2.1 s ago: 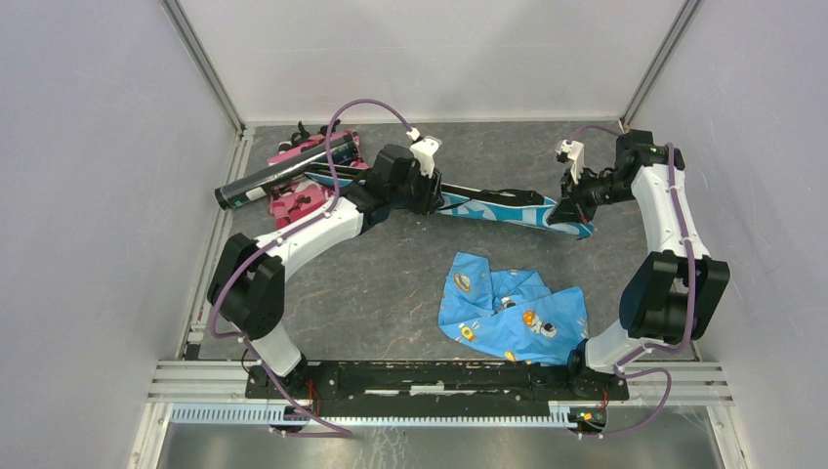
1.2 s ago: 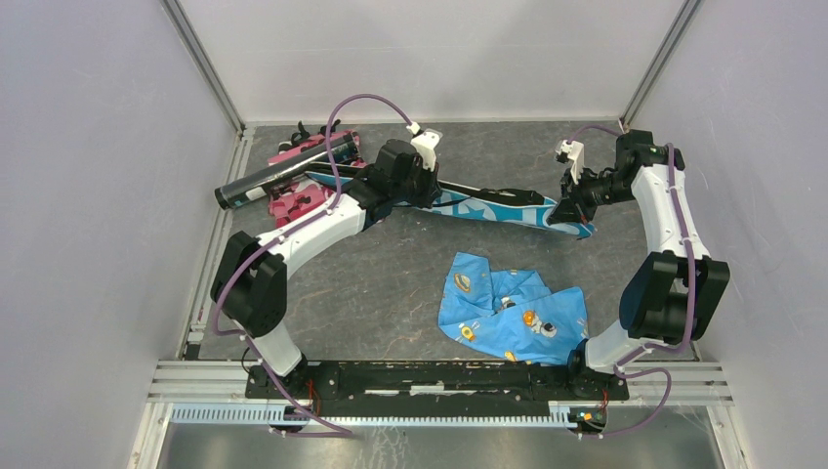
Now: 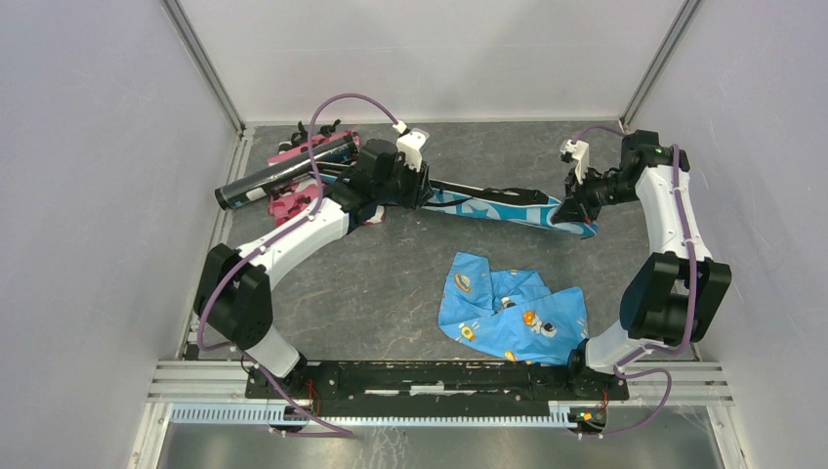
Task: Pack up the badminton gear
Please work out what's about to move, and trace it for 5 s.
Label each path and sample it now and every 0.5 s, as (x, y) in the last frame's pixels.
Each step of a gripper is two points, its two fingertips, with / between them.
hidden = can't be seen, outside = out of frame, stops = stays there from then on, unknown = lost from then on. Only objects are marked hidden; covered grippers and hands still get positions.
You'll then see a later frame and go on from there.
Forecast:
robot's left gripper: (425, 189)/(433, 193) (437, 194)/(447, 199) (443, 192)/(448, 194) (445, 192)/(445, 192) (443, 190)/(443, 190) (436, 187)/(436, 187) (424, 182)/(424, 182) (435, 190)/(446, 197) (434, 192)/(444, 198) (438, 192)/(447, 196) (445, 193)/(451, 195)

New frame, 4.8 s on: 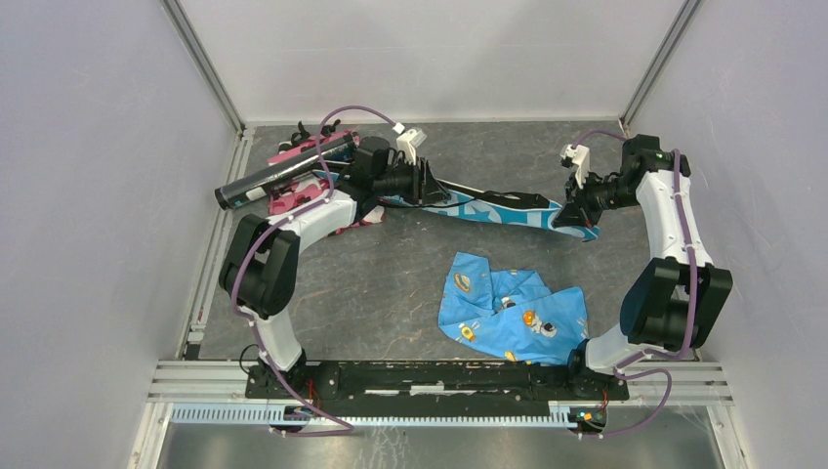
robot's left gripper: (443, 194)/(450, 197) (447, 192)/(451, 193) (449, 192)/(449, 193) (449, 194)/(450, 194) (446, 196)/(452, 197) (446, 191)/(450, 191) (448, 192)/(448, 192) (443, 196)/(443, 196) (437, 194)/(437, 194) (422, 191)/(422, 191) (413, 188)/(413, 188)

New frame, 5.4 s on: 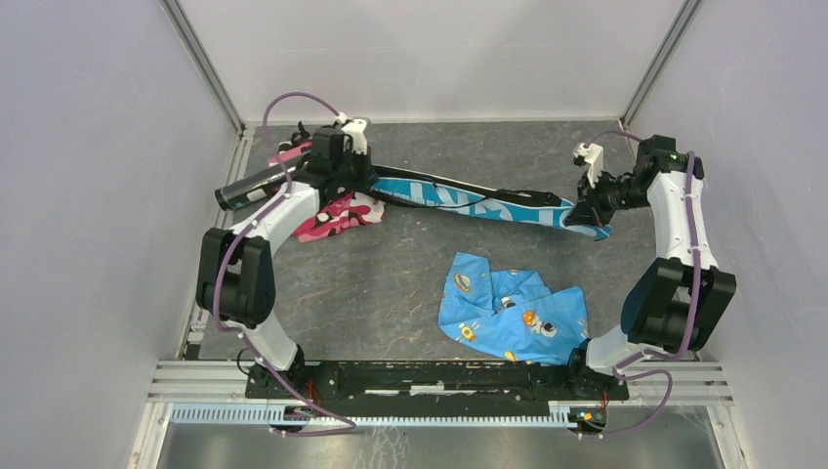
blue badminton racket bag: (471, 201) (471, 201) (478, 197) (479, 197) (483, 199) (488, 206) (485, 214) (485, 212) stops
robot's left gripper: (380, 180)/(380, 180) (394, 194)/(402, 197) (393, 163)/(409, 187) (419, 155)/(423, 189) (431, 183)/(431, 186) (448, 199)/(448, 200) (456, 208)/(456, 209) (456, 205)/(457, 213) (451, 199)/(456, 221) (439, 183)/(452, 196) (449, 198)/(466, 206)
robot's right gripper: (566, 219)/(567, 218) (567, 219)/(568, 218) (573, 212)/(574, 210) (573, 212)/(574, 211) (574, 207)/(576, 204) (543, 201)/(555, 175) (512, 219)/(522, 191) (514, 224)/(519, 210) (515, 214)/(515, 214) (506, 200)/(506, 200) (503, 201)/(503, 201)

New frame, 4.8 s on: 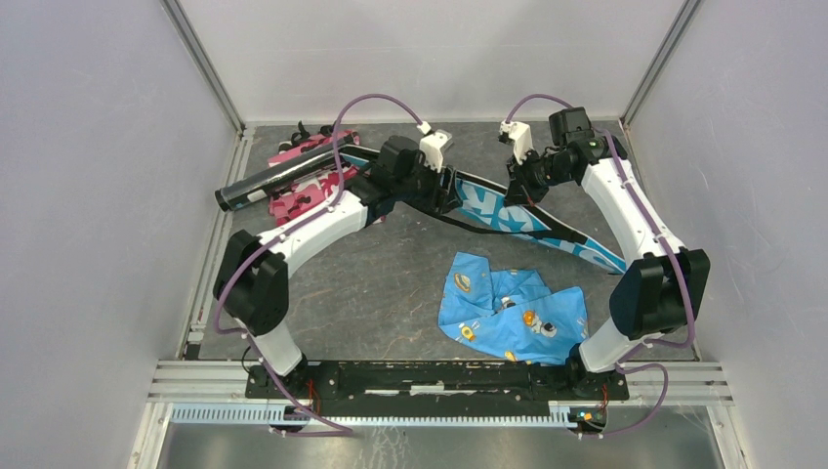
robot's left gripper: (446, 195)/(462, 203) (450, 184)/(469, 191) (456, 182)/(466, 186) (458, 181)/(468, 184) (461, 183)/(469, 186) (465, 184)/(465, 184) (460, 181)/(460, 181) (455, 192)/(473, 204) (457, 186)/(472, 194) stops

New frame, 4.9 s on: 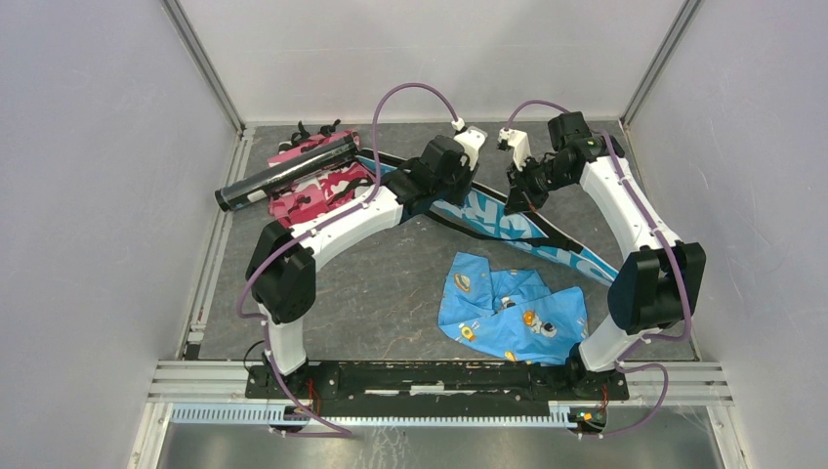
robot's left gripper: (463, 186)/(469, 189) (463, 186)/(471, 190) (468, 188)/(469, 189) (465, 188)/(465, 188) (463, 187)/(463, 187) (442, 174)/(442, 174) (446, 185)/(462, 196) (454, 185)/(474, 199) (463, 184)/(472, 190) (469, 188)/(469, 188) (470, 186)/(470, 186)

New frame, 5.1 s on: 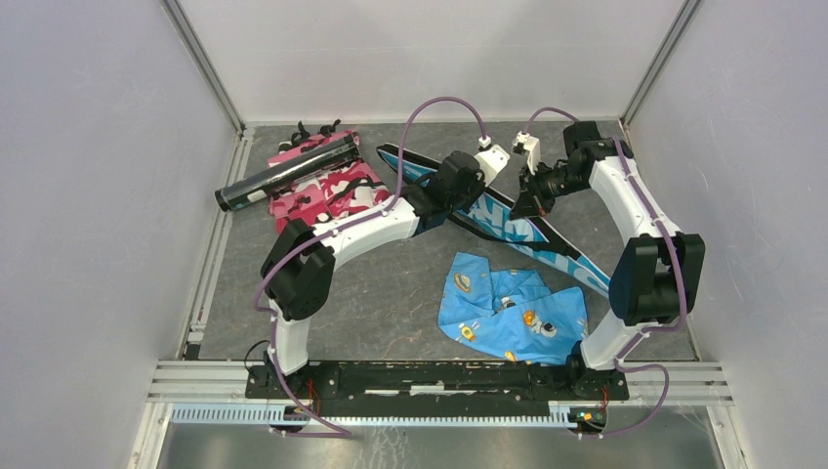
blue badminton racket bag: (495, 218) (501, 215) (512, 221) (519, 223) (518, 221) (520, 220) (520, 219) (521, 220) (523, 220) (526, 224) (528, 225)
robot's left gripper: (470, 186)/(470, 186) (458, 180)/(458, 180) (436, 175)/(436, 175) (388, 174)/(388, 174) (377, 181)/(377, 181) (380, 184)/(380, 184) (376, 188)/(376, 188) (333, 168)/(353, 177) (325, 162)/(355, 173) (300, 156)/(336, 166) (287, 168)/(326, 175)
robot's right gripper: (511, 215)/(511, 215) (516, 214)/(516, 214) (523, 216)/(523, 216) (534, 216)/(534, 216) (536, 216)/(536, 216) (543, 215)/(543, 215) (545, 215)/(545, 215) (553, 220)/(553, 220) (532, 234)/(533, 230) (526, 222)/(543, 191) (534, 181)/(569, 154)

